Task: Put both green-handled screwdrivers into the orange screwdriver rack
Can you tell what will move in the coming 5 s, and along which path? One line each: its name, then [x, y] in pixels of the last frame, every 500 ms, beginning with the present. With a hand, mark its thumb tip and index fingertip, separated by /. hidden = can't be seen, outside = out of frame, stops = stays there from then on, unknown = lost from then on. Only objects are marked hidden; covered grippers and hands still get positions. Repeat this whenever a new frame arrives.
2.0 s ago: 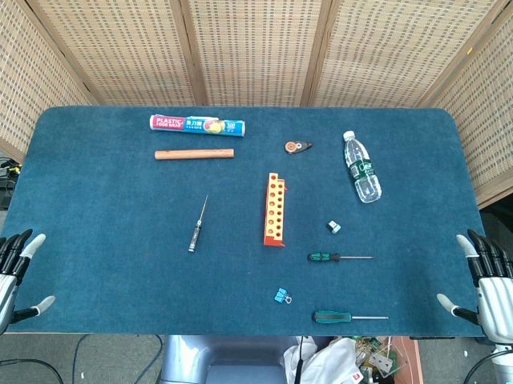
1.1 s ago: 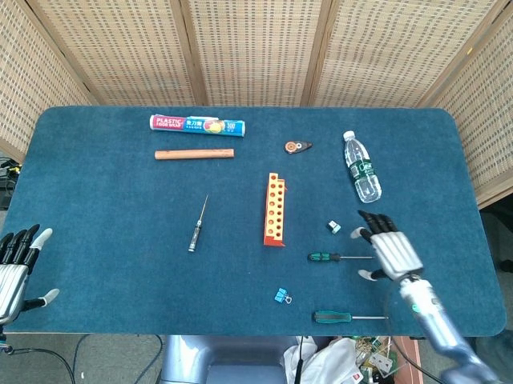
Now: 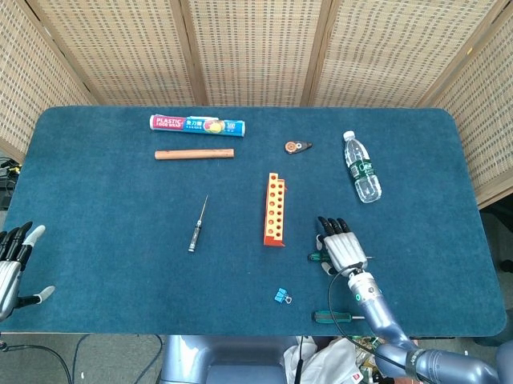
small green-and-black screwdriver: [340, 257] [338, 258] [323, 249] [307, 226] [287, 214] [273, 214] [270, 216] [271, 219] [273, 223] [273, 228] [273, 231]
right robot hand: [323, 263]/[319, 249] [320, 264]/[318, 251] [306, 253]/[304, 240] [296, 230]/[295, 215] [278, 216]/[281, 201] [266, 215]/[268, 199] [264, 216]/[266, 200] [266, 221]/[268, 206] [269, 227]/[272, 212] [271, 232]/[273, 218] [270, 237]/[272, 222]

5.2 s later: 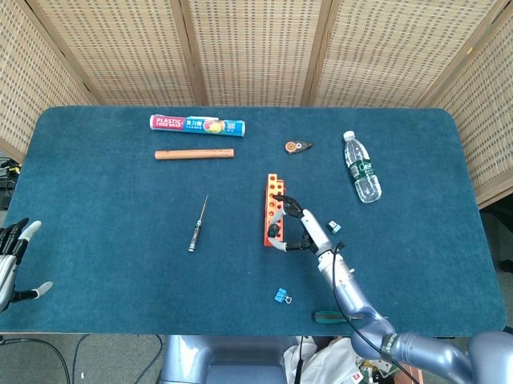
large green-handled screwdriver: [349, 317] [349, 317] [349, 317] [349, 317] [349, 317] [349, 317] [348, 316] [344, 311] [331, 283] [328, 246] [318, 216]
left robot hand: [51, 283]/[40, 222] [50, 283]/[38, 222] [51, 287]/[39, 225] [52, 289]/[41, 227] [52, 289]/[41, 228] [52, 289]/[40, 227] [51, 288]/[40, 227] [51, 288]/[40, 226] [50, 288]/[37, 226] [46, 285]/[32, 223] [44, 281]/[28, 220]
right robot hand: [269, 238]/[271, 224] [269, 236]/[270, 206] [319, 273]/[312, 228] [341, 314]/[327, 271] [338, 331]/[324, 296] [335, 330]/[325, 304] [332, 325]/[325, 306] [328, 318]/[324, 303] [323, 291]/[321, 274] [323, 254]/[324, 237] [316, 224]/[317, 206]

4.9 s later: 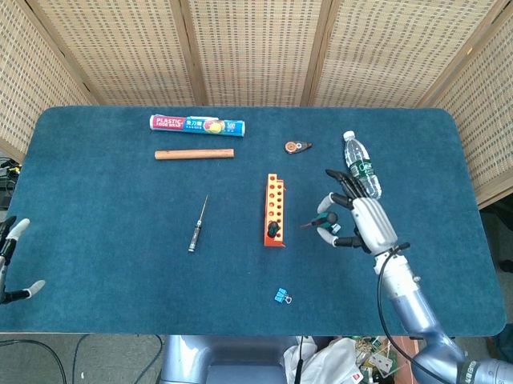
large green-handled screwdriver: [321, 221] [309, 195] [287, 194] [281, 194] [284, 194] [286, 196] [283, 196] [276, 198] stops
right robot hand: [318, 229]/[319, 211] [305, 202]/[307, 185] [283, 202]/[285, 184] [277, 202]/[278, 184] [281, 201]/[282, 184] [283, 201]/[285, 185] [279, 201]/[279, 186] [271, 202]/[272, 186] [265, 206]/[265, 190] [266, 204]/[261, 182] [267, 205]/[262, 182]

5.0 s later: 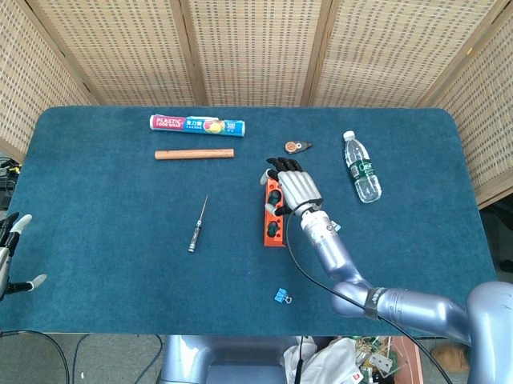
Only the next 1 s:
left robot hand: [46, 276]/[30, 216] [49, 278]/[35, 218] [58, 286]/[48, 225]
right robot hand: [267, 205]/[262, 182] [294, 213]/[290, 182] [374, 241]/[374, 188]

